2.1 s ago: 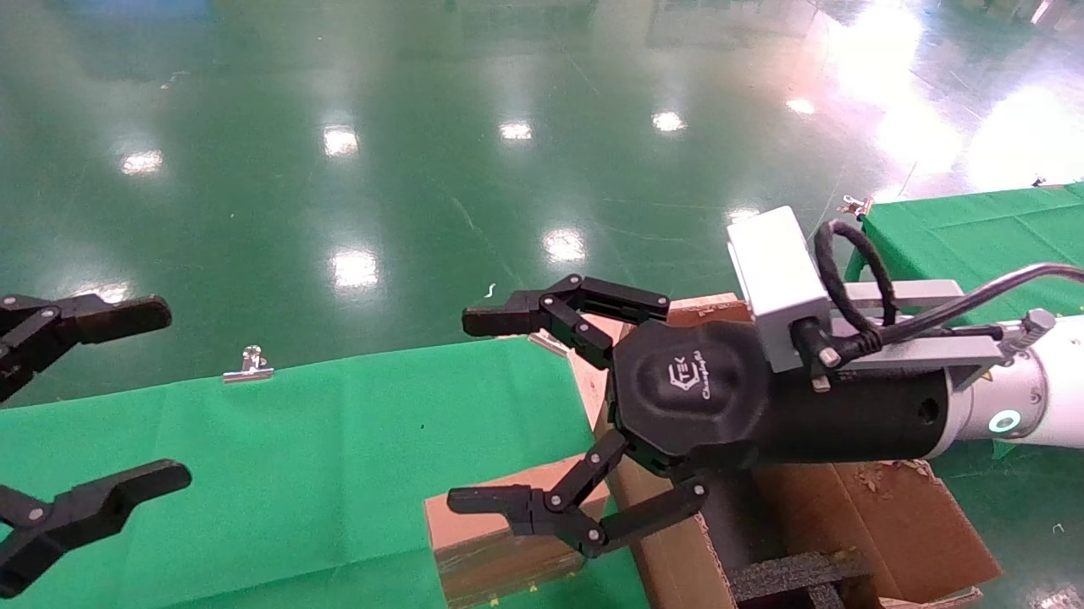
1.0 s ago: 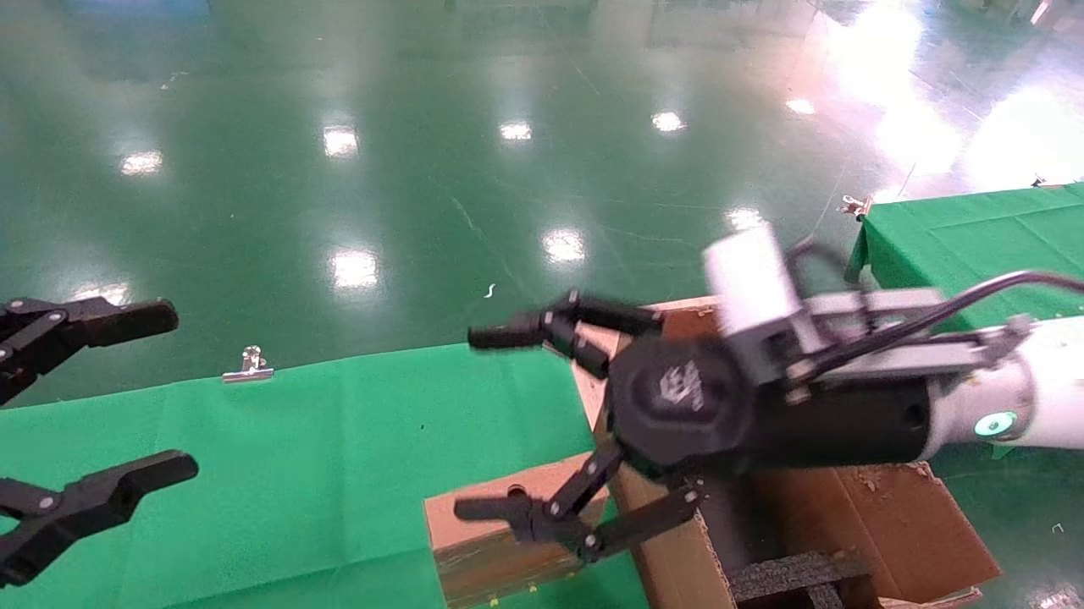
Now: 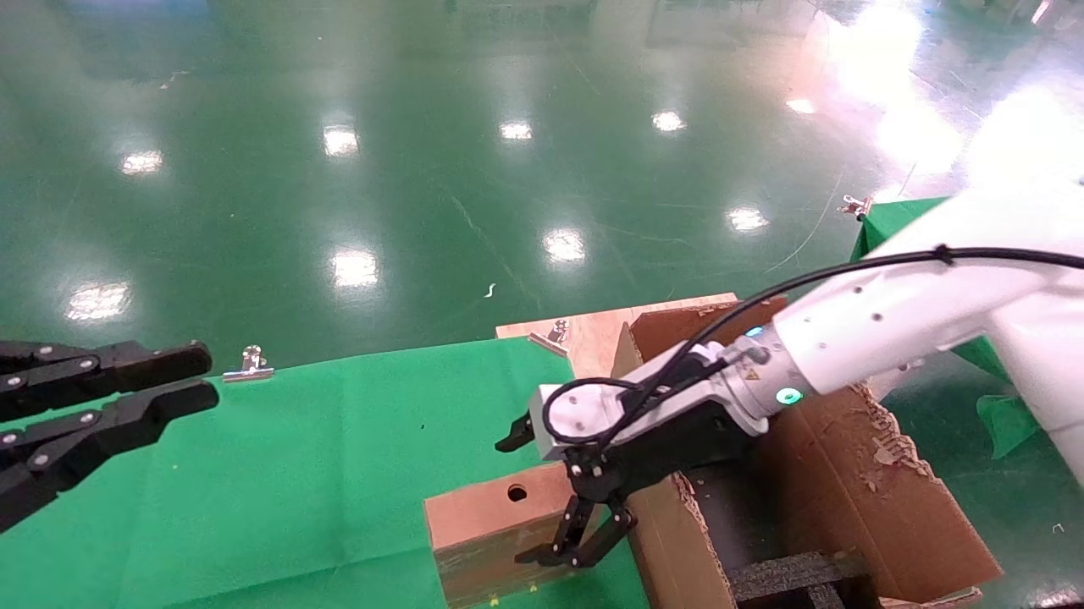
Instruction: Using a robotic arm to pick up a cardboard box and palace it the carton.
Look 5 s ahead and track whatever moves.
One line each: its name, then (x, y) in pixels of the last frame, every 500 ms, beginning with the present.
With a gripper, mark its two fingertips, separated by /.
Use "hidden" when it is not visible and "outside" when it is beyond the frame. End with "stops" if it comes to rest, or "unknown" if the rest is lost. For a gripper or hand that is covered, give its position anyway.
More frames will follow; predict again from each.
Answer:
small brown cardboard box: (515, 531) (515, 531) (515, 531) (515, 533) (515, 536) (514, 480) (559, 314) (711, 311) (834, 383) (848, 409) (840, 422)
robot's left gripper: (68, 429)/(62, 384) (70, 410)/(68, 400) (69, 414)/(67, 396) (65, 441)/(56, 374) (44, 481)/(29, 351) (27, 502)/(12, 342) stops
robot's right gripper: (524, 549)/(508, 461) (548, 548)/(520, 470) (559, 553)/(527, 478) (552, 549)/(525, 485) (541, 535)/(527, 502) (528, 452)/(523, 433) (581, 303)/(579, 284) (734, 288)/(735, 273) (857, 360)/(859, 347) (873, 380)/(876, 368) (861, 401)/(867, 391)

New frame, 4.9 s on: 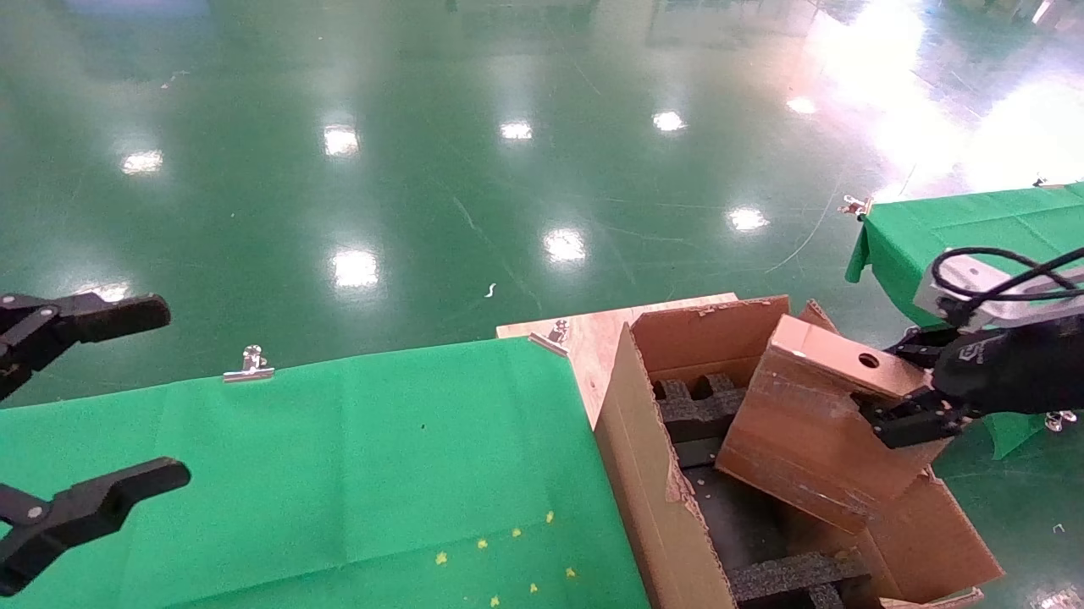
small brown cardboard box: (837, 421) (851, 423) (866, 424) (868, 430) (861, 436) (855, 438) (842, 445) (830, 462) (821, 472) (814, 482) (809, 489)
robot's right gripper: (862, 394)/(867, 384) (865, 407)/(874, 401) (881, 397)/(891, 393) (880, 404)/(891, 401) (875, 406)/(886, 404) (868, 407)/(878, 405) (850, 420)/(861, 418) (836, 441)/(846, 440) (823, 463)/(833, 462) (814, 481)/(823, 479) (806, 494)/(815, 492)

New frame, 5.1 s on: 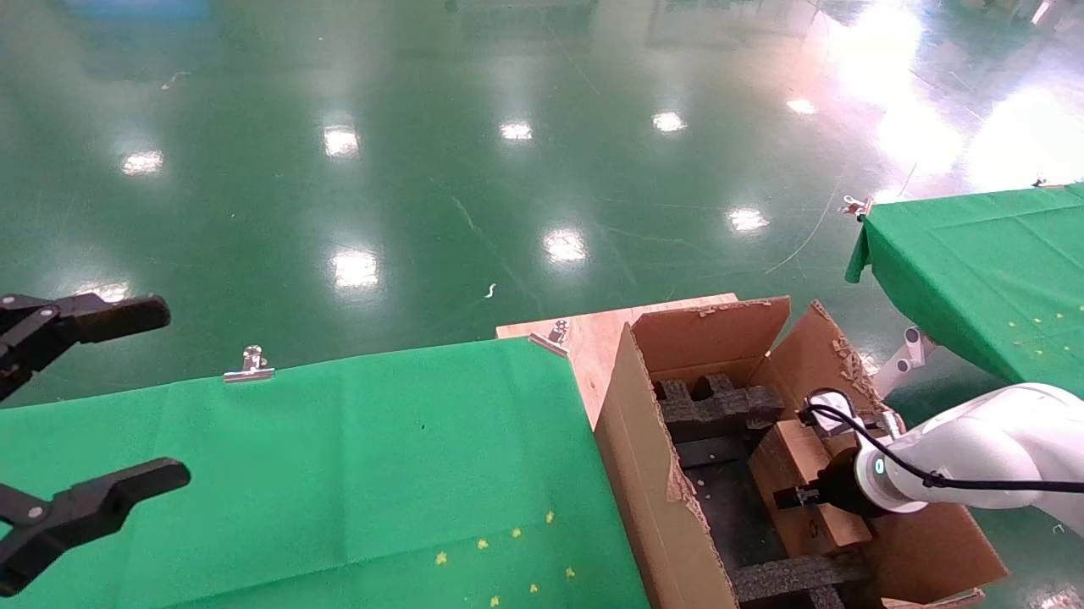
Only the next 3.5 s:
small brown cardboard box: (808, 491) (807, 490) (799, 493) (787, 500) stops
robot's right gripper: (805, 495)/(814, 493) (803, 490)/(817, 487) (783, 453)/(817, 446) (703, 346)/(753, 334) (655, 302)/(711, 288) (632, 329)/(685, 312) (564, 385)/(609, 352) (500, 431)/(535, 373)

